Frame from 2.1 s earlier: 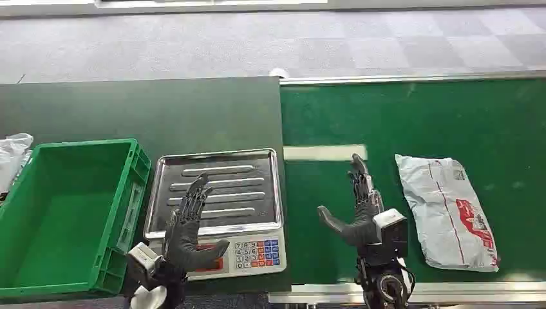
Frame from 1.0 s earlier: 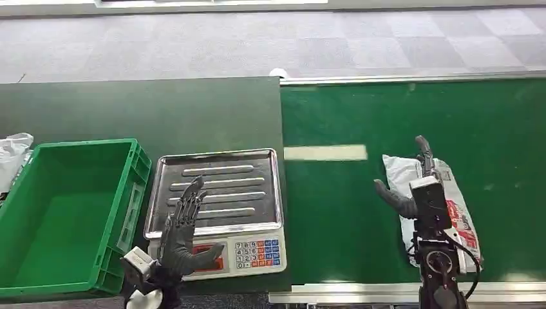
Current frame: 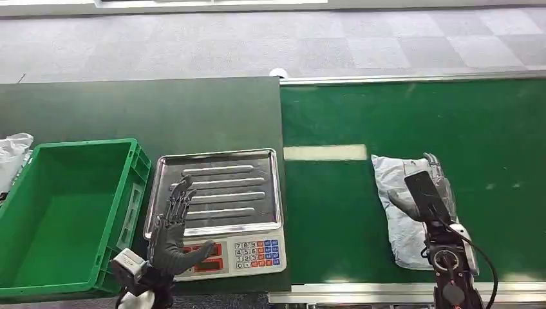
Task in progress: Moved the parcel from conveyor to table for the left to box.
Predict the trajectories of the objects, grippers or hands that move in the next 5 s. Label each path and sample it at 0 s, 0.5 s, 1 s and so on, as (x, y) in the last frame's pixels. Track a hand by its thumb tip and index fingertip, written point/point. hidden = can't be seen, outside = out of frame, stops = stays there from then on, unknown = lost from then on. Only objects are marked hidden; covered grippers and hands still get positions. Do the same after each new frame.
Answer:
white plastic parcel with red print: (417, 213) (410, 213) (404, 212) (396, 209) (397, 191) (410, 154) (424, 117) (383, 59) (330, 52) (244, 100) (235, 125)
left robot hand: (213, 243)/(189, 178) (210, 247)/(183, 180) (209, 243)/(182, 177) (210, 240)/(183, 175) (207, 240)/(179, 176) (205, 238)/(174, 173) (204, 235)/(169, 170) (207, 230)/(172, 164) (207, 228)/(173, 163) (206, 224)/(170, 160) (193, 217)/(150, 156)
right robot hand: (390, 192)/(427, 154) (392, 214)/(423, 178) (384, 224)/(406, 196) (381, 224)/(396, 201) (387, 211)/(399, 191) (400, 184)/(412, 164) (413, 156)/(426, 136) (376, 108)/(389, 87) (337, 100)/(345, 78) (266, 130)/(263, 109) (256, 149)/(253, 128)

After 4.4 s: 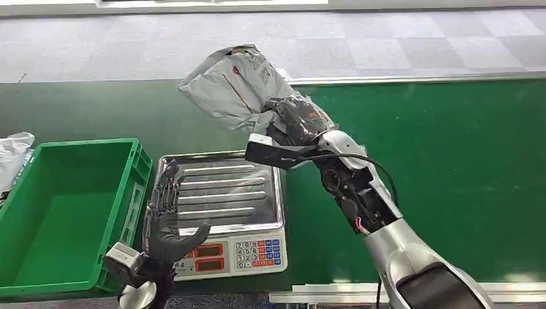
white plastic parcel with red print: (246, 96) (237, 120) (228, 145) (218, 169) (220, 171) (221, 174) (225, 176) (228, 178) stops
left robot hand: (208, 225)/(174, 160) (195, 219)/(154, 157) (183, 212)/(135, 153) (170, 205)/(115, 149) (171, 204)/(117, 149) (172, 204)/(118, 148) (172, 203)/(118, 148) (169, 206)/(114, 155) (177, 219)/(125, 169) (202, 229)/(160, 170) (219, 204)/(197, 150)
right robot hand: (268, 126)/(265, 105) (258, 145)/(255, 124) (248, 164)/(244, 143) (238, 183)/(234, 161) (233, 182)/(228, 145) (227, 181)/(223, 129) (226, 184)/(223, 123) (255, 176)/(266, 117) (337, 184)/(374, 142) (358, 202)/(401, 163) (350, 206)/(392, 165)

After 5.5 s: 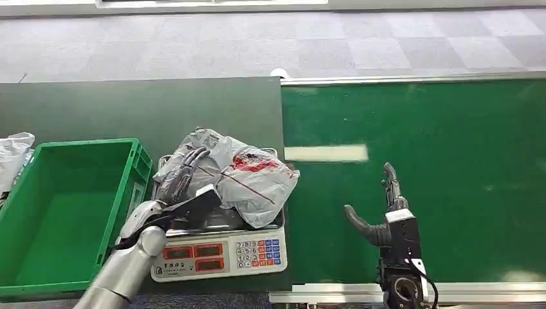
white plastic parcel with red print: (229, 178) (229, 168) (218, 170) (213, 170) (157, 139) (93, 135) (59, 158) (75, 179) (49, 169) (56, 179) (82, 209)
white plastic parcel with red print: hidden (543, 160) (542, 162) (540, 165) (538, 169) (536, 174) (535, 180) (533, 184) (531, 188) (530, 191) (528, 195)
left robot hand: (217, 178)/(205, 149) (213, 168)/(207, 150) (206, 170)/(197, 160) (183, 161)/(171, 148) (118, 142)/(103, 131) (59, 145)/(42, 139) (39, 162)/(19, 160) (66, 174)/(49, 172) (25, 167)/(5, 166) (43, 175)/(17, 179) (80, 182)/(29, 151)
right robot hand: (346, 207)/(387, 164) (352, 207)/(394, 167) (357, 204)/(400, 164) (357, 203)/(401, 165) (359, 210)/(404, 173) (364, 218)/(410, 180) (365, 221)/(411, 182) (361, 221)/(406, 180) (361, 220)/(407, 181) (360, 219)/(406, 179) (359, 217)/(405, 176)

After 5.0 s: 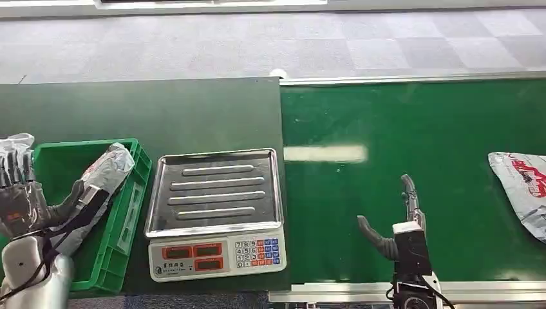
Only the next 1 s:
left robot hand: (80, 182)/(29, 151) outside (39, 192)/(1, 182)

